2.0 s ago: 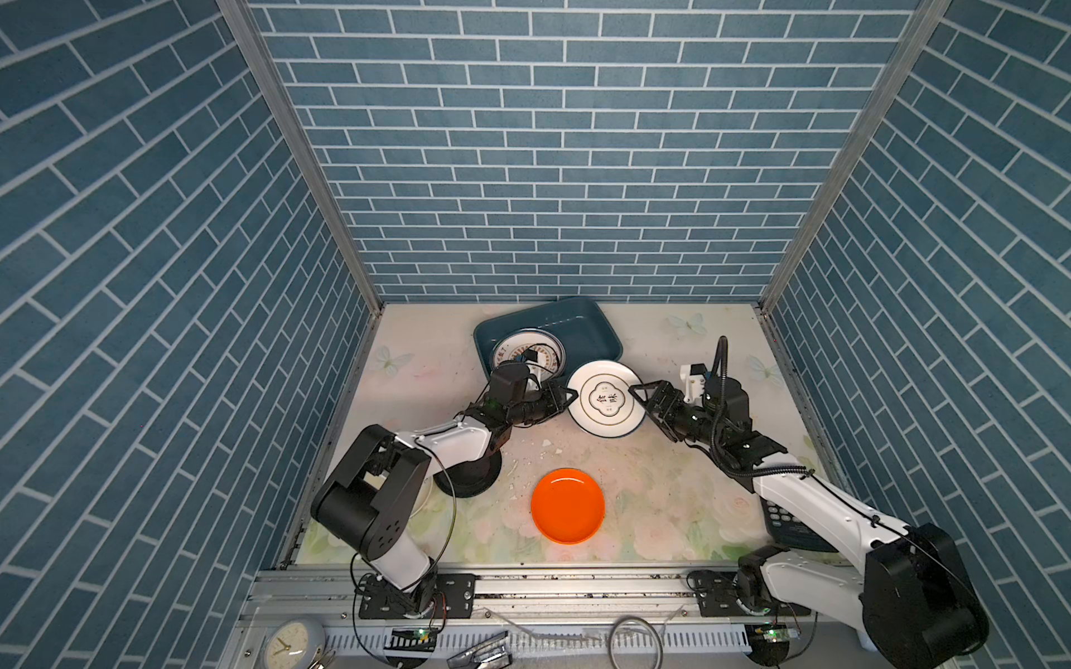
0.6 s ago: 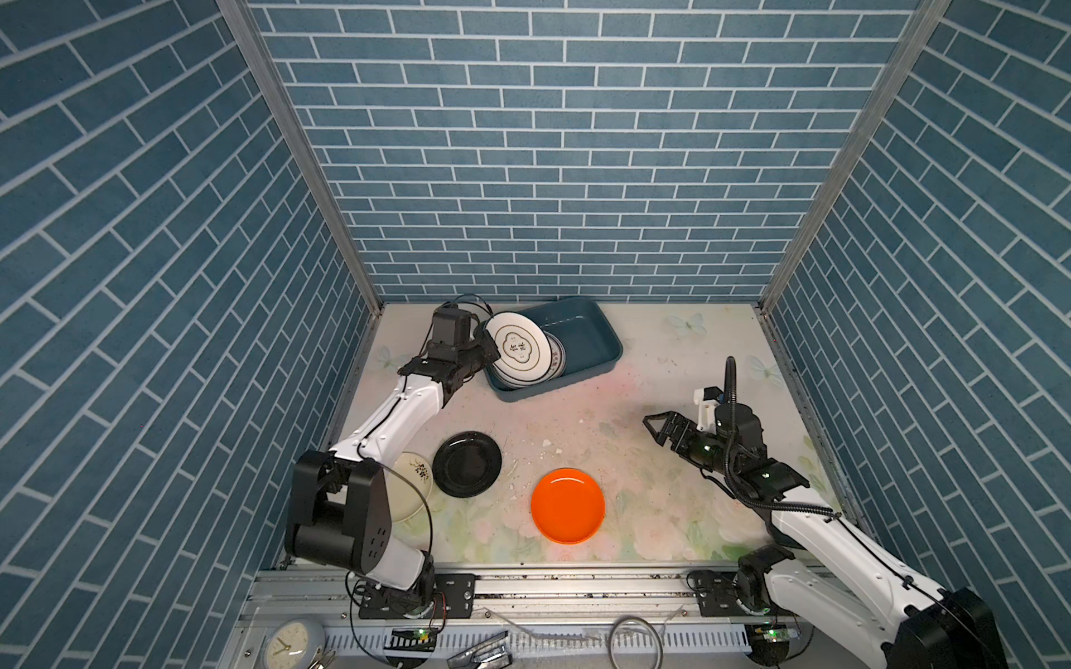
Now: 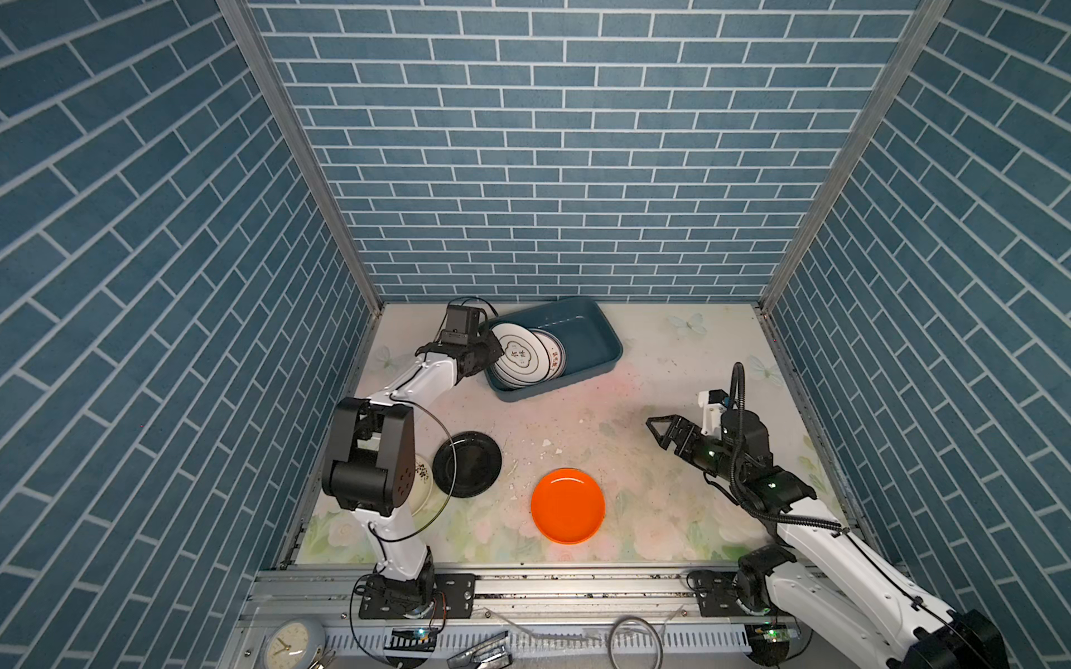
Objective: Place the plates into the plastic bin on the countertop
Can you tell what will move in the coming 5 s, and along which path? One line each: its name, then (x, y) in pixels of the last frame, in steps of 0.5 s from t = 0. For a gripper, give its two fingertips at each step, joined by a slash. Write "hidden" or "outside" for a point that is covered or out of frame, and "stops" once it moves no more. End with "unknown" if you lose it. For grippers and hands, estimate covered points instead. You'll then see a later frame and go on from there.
orange plate: (567, 505) (567, 505) (567, 505) (567, 505) (567, 505) (567, 505) (567, 505) (565, 505) (564, 505) (564, 499) (579, 480)
robot's left gripper: (493, 350)/(495, 349) (486, 359)/(508, 345) (487, 355)/(519, 338) (469, 369)/(505, 353) (454, 392)/(492, 375) (457, 412)/(491, 394) (462, 413)/(495, 395) (468, 416)/(500, 399) (459, 418)/(494, 402) (457, 426)/(492, 410) (453, 429)/(489, 414)
robot's right gripper: (648, 422)/(673, 437) (647, 425)/(673, 440) (641, 428)/(667, 443) (636, 435)/(661, 449) (617, 446)/(643, 455) (601, 472)/(624, 477) (595, 485)/(614, 487) (585, 495)/(599, 495) (591, 499)/(602, 500) (596, 500)/(598, 500) (613, 474)/(614, 474)

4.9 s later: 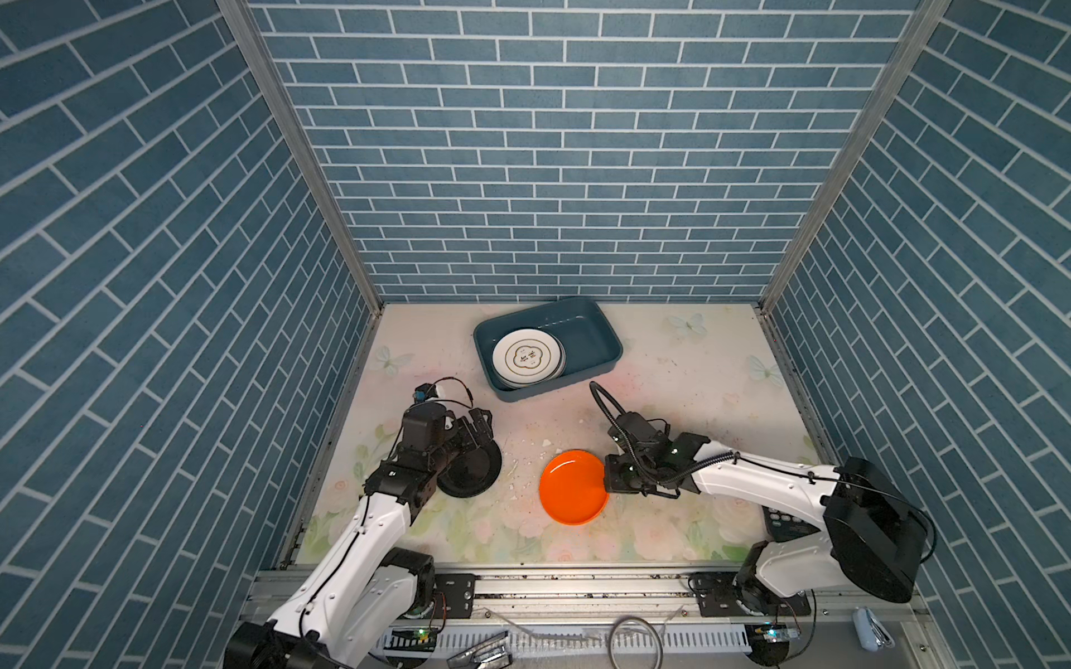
orange plate: (574, 487) (592, 460) (594, 428) (577, 404) (560, 395) (553, 390) (549, 386) (545, 381) (539, 375) (529, 362) (525, 356)
robot's left gripper: (454, 430)/(490, 414) (455, 433)/(491, 417) (462, 432)/(497, 418) (481, 424)/(508, 408) (506, 414)/(525, 399) (531, 395)/(535, 392) (532, 392)/(533, 391) (524, 383)/(526, 382) (517, 371)/(519, 370) (507, 358)/(508, 356) (498, 361)/(512, 352)
robot's right gripper: (606, 481)/(608, 481) (625, 465)/(627, 465) (624, 425)/(626, 426) (606, 405)/(608, 406) (589, 401)/(591, 402) (585, 396)/(587, 396) (578, 392)/(589, 399) (582, 390)/(610, 402) (600, 401)/(632, 408) stops

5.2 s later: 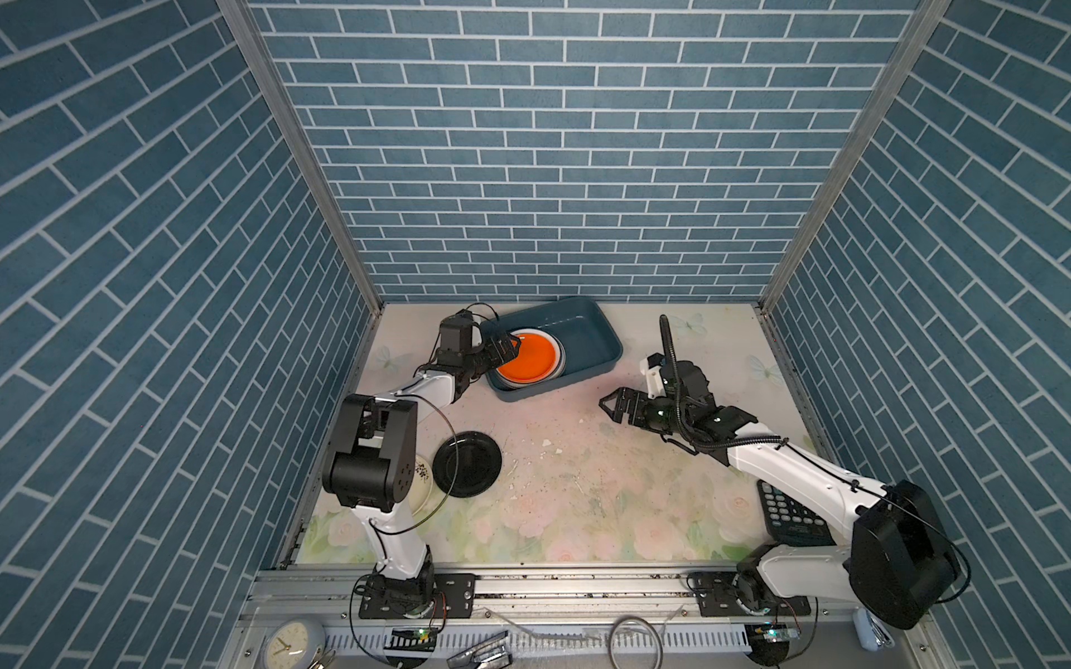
cream plate: (398, 485) (398, 485) (398, 485) (398, 485) (398, 485) (398, 482) (399, 462) (406, 443) (413, 425) (413, 420) (412, 415)
robot's left gripper: (491, 356)/(519, 341) (467, 355)/(504, 342) (416, 420)/(459, 401) (385, 486)/(425, 453) (388, 528)/(411, 480) (404, 531)/(415, 487) (401, 499)/(409, 463) (401, 479)/(405, 465) (405, 459)/(407, 455) (400, 454)/(401, 452) (396, 442)/(397, 440)
robot's right gripper: (601, 402)/(632, 411) (606, 412)/(636, 421) (609, 412)/(639, 417) (610, 413)/(638, 417) (624, 401)/(651, 406) (634, 396)/(657, 406) stops

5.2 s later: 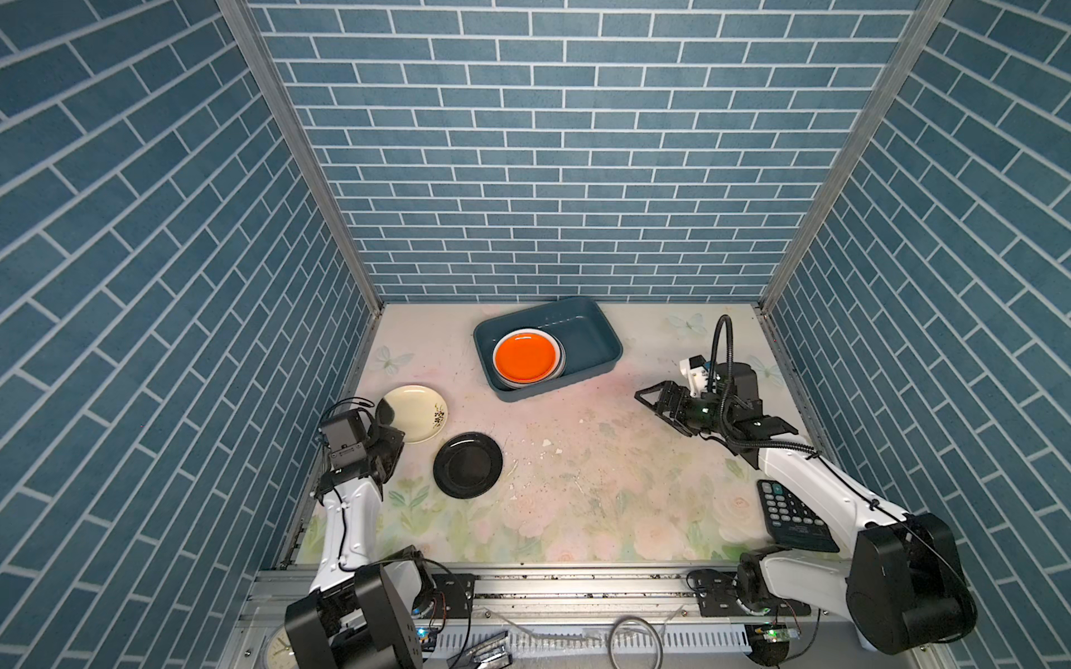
cream plate: (412, 413) (428, 373) (463, 344) (505, 338) (519, 348) (525, 355) stops
robot's left gripper: (396, 440)/(397, 437) (402, 409)/(403, 407) (448, 360)/(449, 359) (481, 351)/(483, 349) (495, 355)/(497, 354) (494, 363)/(509, 353) (480, 360)/(510, 344) (448, 381)/(488, 364) (429, 415)/(468, 394) (428, 446)/(466, 422) (428, 481)/(462, 453)
robot's right gripper: (637, 395)/(656, 411) (637, 396)/(656, 412) (638, 399)/(656, 415) (638, 403)/(656, 419) (638, 403)/(656, 420) (638, 407)/(657, 423) (639, 409)/(658, 425) (642, 413)/(660, 429) (646, 424)/(666, 438) (645, 427)/(666, 442) (642, 417)/(662, 433)

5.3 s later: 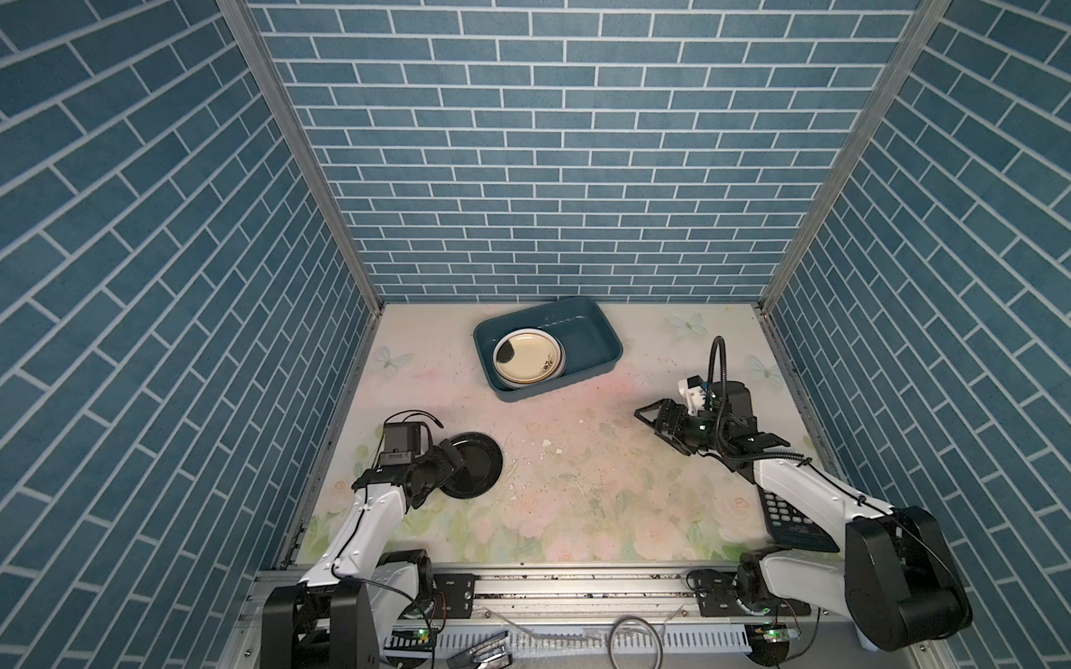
black plate: (467, 465) (470, 463) (474, 460) (478, 452) (481, 447) (481, 442) (479, 436) (487, 406) (511, 356) (520, 348) (524, 353)
robot's left gripper: (432, 484)/(461, 456) (439, 473)/(457, 457) (442, 474)/(453, 465) (447, 468)/(450, 466) (451, 461)/(453, 459) (452, 455)/(454, 454) (451, 457)/(452, 455) (457, 413)/(458, 412) (487, 360)/(488, 359) (495, 354)/(497, 352) (495, 356)/(518, 343)
robot's right gripper: (636, 413)/(655, 430) (621, 408)/(638, 425) (620, 407)/(636, 424) (618, 404)/(635, 421) (615, 400)/(632, 417) (612, 395)/(630, 412) (613, 391)/(631, 408) (619, 395)/(636, 410) stops

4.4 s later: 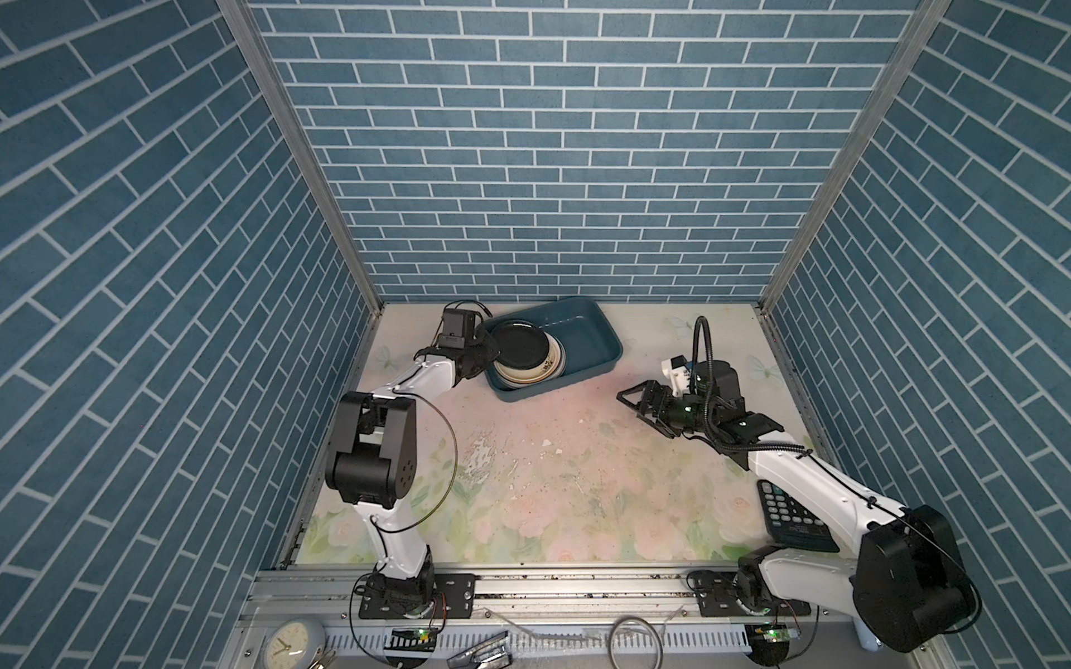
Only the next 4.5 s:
robot's left gripper: (493, 351)/(494, 350) (494, 355)/(514, 343) (491, 351)/(523, 338) (427, 382)/(470, 370) (397, 412)/(443, 407) (397, 405)/(442, 401) (411, 407)/(453, 404) (405, 394)/(447, 389) stops
robot's right gripper: (618, 396)/(637, 413) (618, 398)/(637, 416) (621, 402)/(642, 418) (631, 390)/(656, 404) (643, 372)/(674, 381) (664, 380)/(699, 386) (680, 375)/(719, 381) (722, 379)/(766, 391) (729, 398)/(772, 411) (724, 395)/(767, 406)

